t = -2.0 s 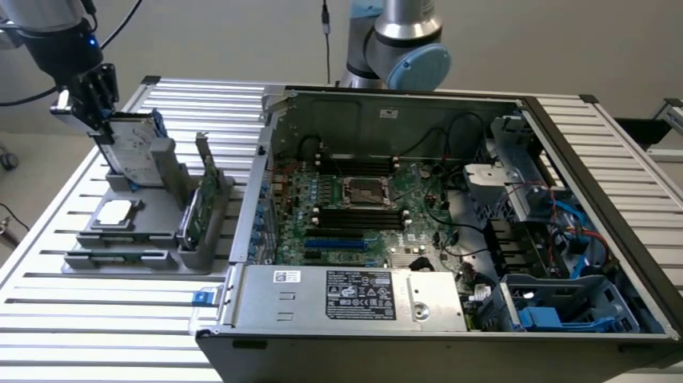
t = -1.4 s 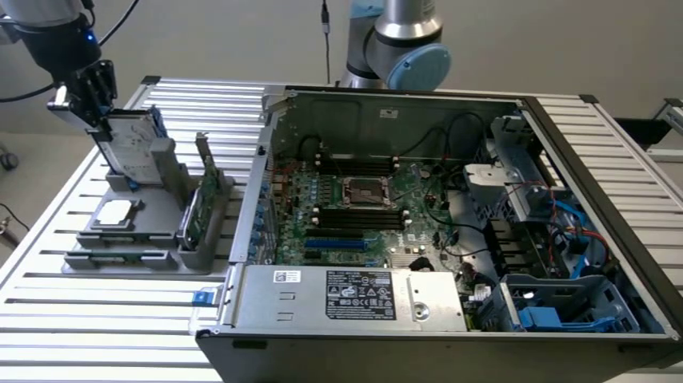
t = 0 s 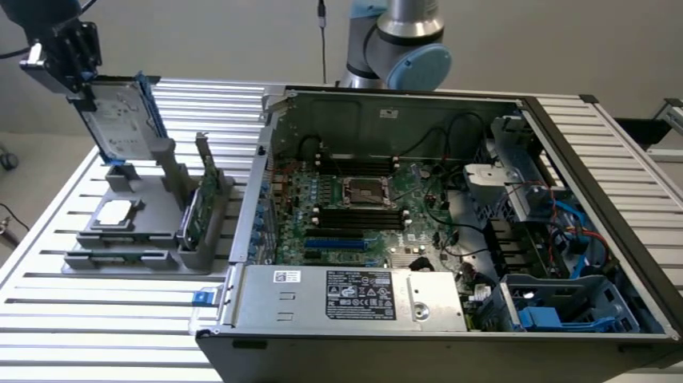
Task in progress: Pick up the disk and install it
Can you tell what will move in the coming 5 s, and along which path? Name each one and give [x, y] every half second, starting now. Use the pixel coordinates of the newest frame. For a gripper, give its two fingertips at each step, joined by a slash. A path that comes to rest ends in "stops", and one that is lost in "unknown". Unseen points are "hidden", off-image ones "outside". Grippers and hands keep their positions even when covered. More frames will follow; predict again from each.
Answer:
hard disk in blue caddy: [124, 120] [125, 107] [129, 94] [137, 80] [144, 66] [152, 55] [167, 50] [183, 46] [199, 43] [217, 41] [235, 41]
gripper: [99, 104]/[92, 113] [97, 90]/[91, 99] [104, 77]/[97, 86] [109, 63]/[102, 71] [117, 48]/[110, 57] [125, 33]/[119, 42] [137, 20]/[130, 28] [153, 16]/[147, 25] [171, 16]/[165, 24] [190, 16]/[185, 25] [209, 17]/[205, 26]

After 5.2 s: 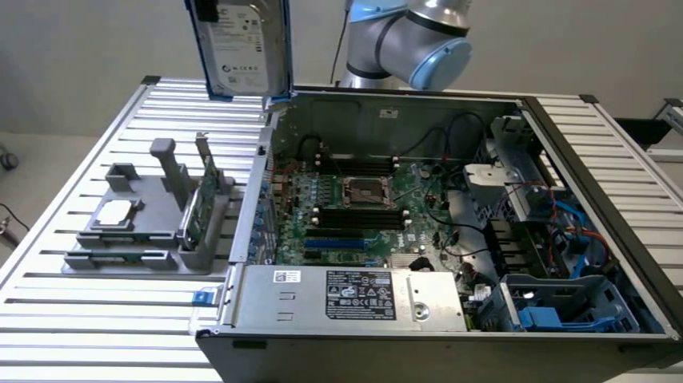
hard disk in blue caddy: [242, 41] [262, 43] [281, 44] [300, 45] [317, 46] [334, 46] [342, 48] [350, 52] [361, 57] [374, 62] [392, 67]
gripper: [217, 17]/[213, 26] [236, 18]/[233, 28] [255, 20]/[253, 29] [274, 21]/[273, 30] [294, 21]/[293, 31] [309, 20]/[308, 30] [317, 23]/[317, 34] [323, 27]/[324, 38] [331, 32]/[332, 43] [345, 36]/[347, 49] [364, 41]/[367, 53]

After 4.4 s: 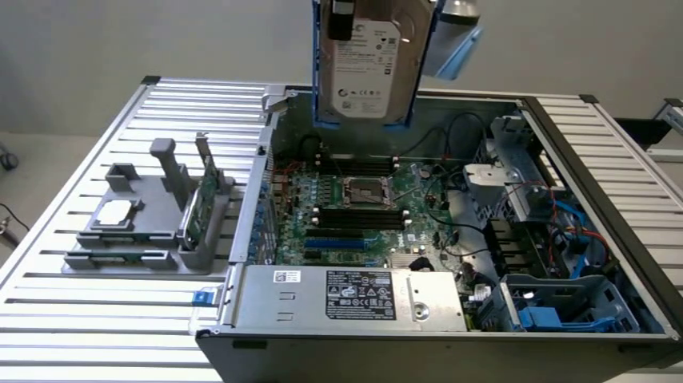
hard disk in blue caddy: [370, 61] [388, 66] [407, 71] [427, 77] [446, 83] [466, 90] [486, 97] [505, 104] [525, 112] [544, 120] [563, 129]
gripper: [342, 35]/[343, 48] [360, 40]/[363, 52] [380, 44]/[383, 57] [400, 49]/[404, 63] [420, 54]/[426, 68] [441, 60]/[447, 75] [458, 68]/[466, 83] [478, 76]/[487, 93] [497, 87]/[507, 105] [514, 98]/[525, 117] [534, 107]/[547, 128]

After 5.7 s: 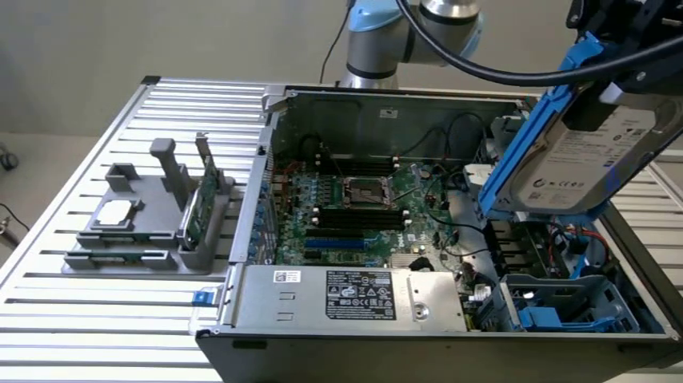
hard disk in blue caddy: [589, 140] [608, 149] [620, 157] [631, 168] [640, 181] [646, 197] [648, 208] [649, 216] [645, 223] [637, 230] [625, 235]
gripper: [569, 118]/[585, 140] [592, 126]/[610, 149] [604, 133]/[622, 156] [617, 140]/[636, 165] [630, 157]/[651, 183] [636, 174]/[657, 202] [644, 180]/[666, 208] [640, 190]/[661, 218] [639, 197]/[659, 225] [626, 204]/[644, 231] [613, 210]/[631, 238]

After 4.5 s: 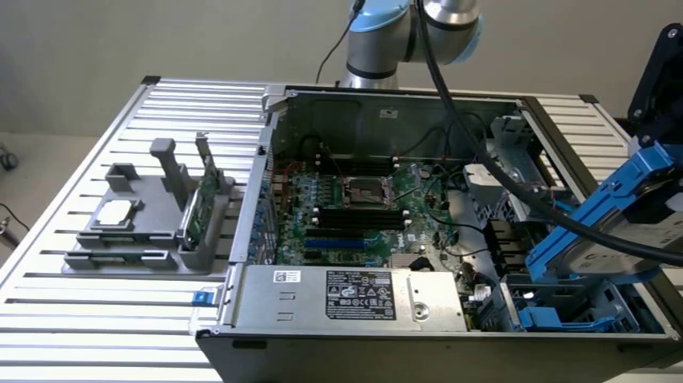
hard disk in blue caddy: [637, 230] [625, 235] [617, 240] [613, 243] [610, 246] [606, 249] [604, 252] [603, 253] [602, 254] stops
gripper: [626, 204]/[644, 231] [613, 210]/[631, 238] [604, 213]/[621, 239] [598, 217]/[614, 243] [593, 222]/[609, 247] [592, 222]/[608, 246] [592, 225]/[608, 249] [591, 226]/[607, 251] [592, 227]/[608, 251] [590, 229]/[606, 253] [588, 231]/[603, 255]

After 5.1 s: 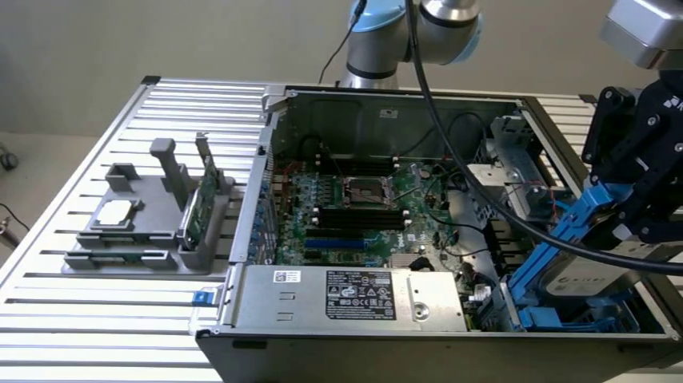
hard disk in blue caddy: [599, 257] [596, 258] [594, 259] [591, 260] [588, 261] [586, 263] stops
gripper: [587, 231]/[602, 255] [585, 233]/[599, 257] [580, 231]/[595, 255] [577, 232]/[591, 256] [575, 234]/[589, 257] [572, 237]/[585, 260] [569, 239]/[581, 262] stops

